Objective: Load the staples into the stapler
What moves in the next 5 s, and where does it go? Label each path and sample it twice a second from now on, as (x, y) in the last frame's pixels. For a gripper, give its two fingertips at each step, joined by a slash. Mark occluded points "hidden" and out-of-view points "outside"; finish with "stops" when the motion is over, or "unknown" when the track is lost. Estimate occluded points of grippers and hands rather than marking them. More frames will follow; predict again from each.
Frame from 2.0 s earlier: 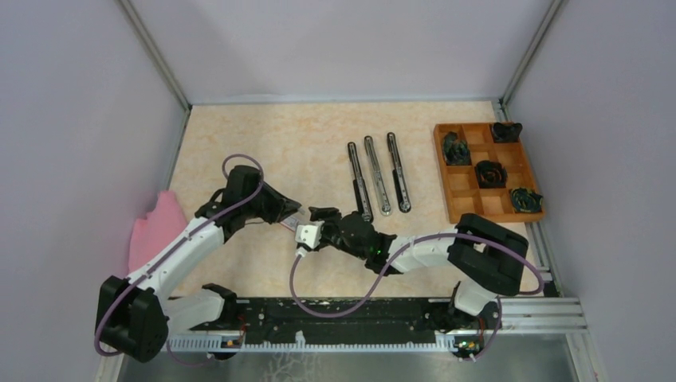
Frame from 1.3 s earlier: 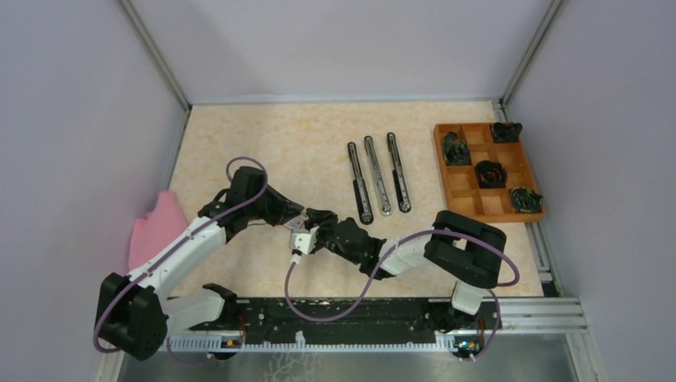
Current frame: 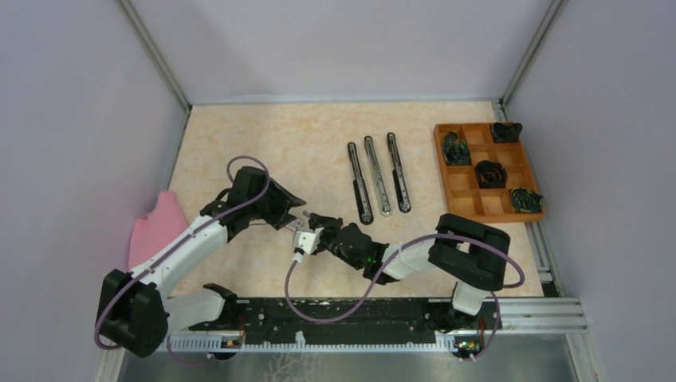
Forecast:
robot's left gripper: (296, 216)/(304, 202) (277, 210)/(294, 196) (276, 205)/(297, 200) (279, 201)/(302, 201) (281, 202)/(303, 204) (282, 203)/(304, 205) (283, 204)/(305, 206) (284, 204)/(306, 206) (284, 205)/(306, 207) (285, 205)/(307, 207) (290, 207)/(310, 208)
robot's right gripper: (309, 217)/(310, 214) (322, 220)/(324, 216) (345, 209)/(348, 206) (382, 200)/(385, 199) (403, 195)/(407, 195) (405, 193)/(409, 193) (406, 195)/(409, 195) (405, 194)/(408, 194) (403, 191)/(407, 192) (401, 191)/(409, 191) (376, 192)/(384, 191)

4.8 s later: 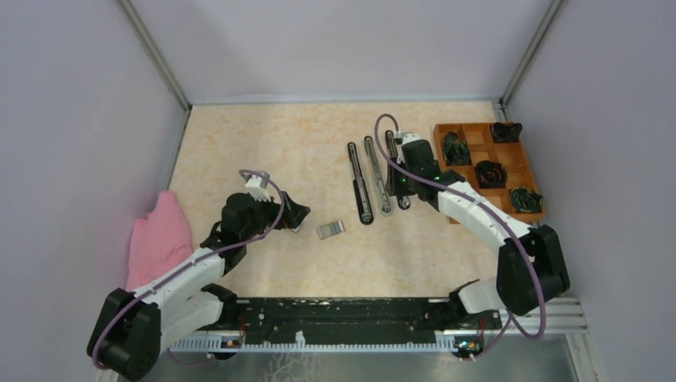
silver staple strip: (327, 230) (327, 230) (327, 230) (327, 230) (327, 230) (327, 230) (327, 230) (327, 230) (327, 230) (326, 221) (323, 211)
robot's left gripper: (288, 207)/(309, 208) (297, 219)/(314, 216) (315, 223)/(328, 220) (328, 223)/(335, 222) (328, 228)/(330, 227) (327, 228)/(330, 228) (328, 228)/(331, 228) (330, 229)/(330, 228) (330, 228)/(330, 228) (328, 224)/(328, 224) (320, 208)/(320, 208)
robot's right gripper: (387, 188)/(395, 187) (359, 203)/(367, 201) (369, 212)/(380, 209) (386, 206)/(405, 202) (394, 201)/(414, 199) (394, 203)/(414, 201) (393, 205)/(413, 202) (393, 207)/(412, 204) (390, 206)/(409, 203) (382, 209)/(400, 204) (356, 211)/(370, 202)

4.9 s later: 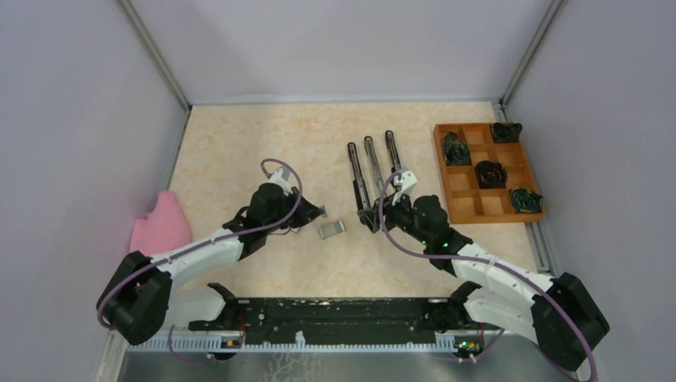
silver staple strip: (323, 212) (320, 203) (322, 198) (321, 196) (321, 195) (320, 195) (326, 192) (339, 191) (361, 193) hidden hidden
robot's left gripper: (321, 210)/(321, 210) (319, 201)/(319, 201) (320, 195)/(320, 195) (321, 194)/(321, 194) (321, 193)/(321, 193) (322, 194)/(322, 194) (321, 196)/(321, 197) (315, 199)/(319, 202) (297, 197)/(314, 198) (284, 204)/(307, 204) (280, 206)/(303, 205)
robot's right gripper: (358, 211)/(373, 202) (339, 211)/(350, 202) (327, 206)/(333, 198) (323, 203)/(326, 196) (322, 202)/(323, 197) (321, 201)/(322, 198) (324, 200)/(324, 198) (338, 195)/(339, 194) (362, 196)/(365, 195) (380, 198)/(383, 197) (384, 201)/(387, 200)

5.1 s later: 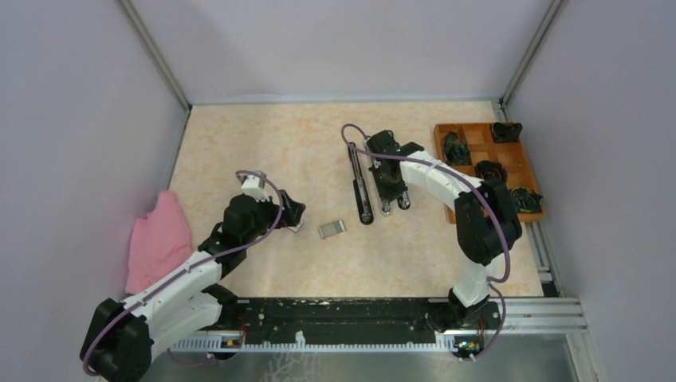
robot's left gripper: (279, 206)/(303, 205) (279, 206)/(303, 205) (279, 206)/(303, 205) (279, 206)/(303, 205) (280, 207)/(304, 207) (295, 208)/(315, 206) (314, 219)/(335, 217) (323, 225)/(337, 223) (332, 224)/(337, 223) stops
robot's right gripper: (386, 201)/(389, 200) (386, 199)/(389, 198) (386, 199)/(389, 198) (385, 199)/(390, 198) (384, 198)/(391, 196) (376, 202)/(386, 199) (377, 212)/(392, 207) (380, 208)/(400, 202) stops

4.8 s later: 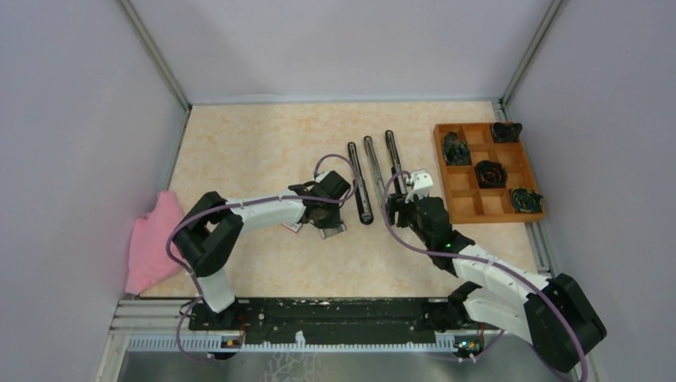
silver staple strip: (336, 228) (336, 228) (336, 228) (336, 228) (336, 228) hidden hidden hidden hidden (328, 197) (336, 196)
robot's left gripper: (334, 226)/(337, 225) (334, 225)/(334, 225) (331, 222)/(331, 222) (330, 223)/(336, 222) (331, 226)/(338, 226) (332, 230)/(339, 230) (334, 231)/(338, 231) (335, 225)/(338, 225) (334, 213)/(336, 213) (328, 202)/(329, 202) (336, 200)/(336, 201)
robot's right gripper: (383, 204)/(403, 199) (383, 204)/(403, 199) (382, 205)/(401, 200) (382, 205)/(401, 200) (382, 206)/(401, 201) (382, 207)/(401, 202) (382, 207)/(401, 202) (381, 207)/(399, 201) (368, 202)/(384, 193) (348, 199)/(357, 190) (342, 192)/(347, 185)

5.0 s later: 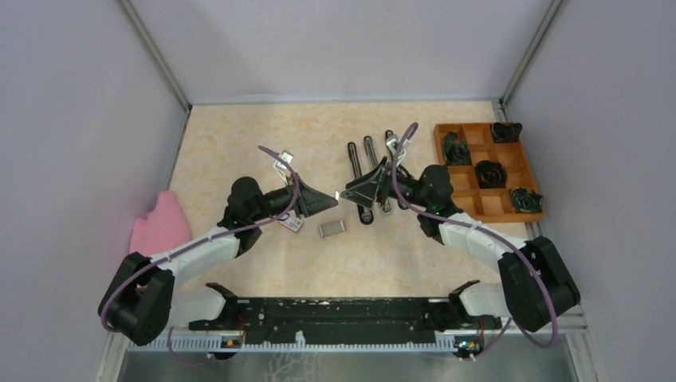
silver staple strip: (337, 196) (337, 196) (338, 195) (345, 193) (351, 191) hidden hidden hidden hidden hidden hidden
robot's left gripper: (336, 200)/(337, 201) (337, 200)/(337, 201) (337, 200)/(337, 201) (333, 202)/(336, 206) (305, 200)/(322, 202) (281, 205)/(304, 203) stops
robot's right gripper: (342, 192)/(346, 185) (335, 191)/(337, 186) (333, 193)/(333, 191) (332, 192)/(333, 190) (344, 182)/(347, 181) (354, 184)/(357, 183) (360, 192)/(363, 191) (361, 194)/(364, 193) stops

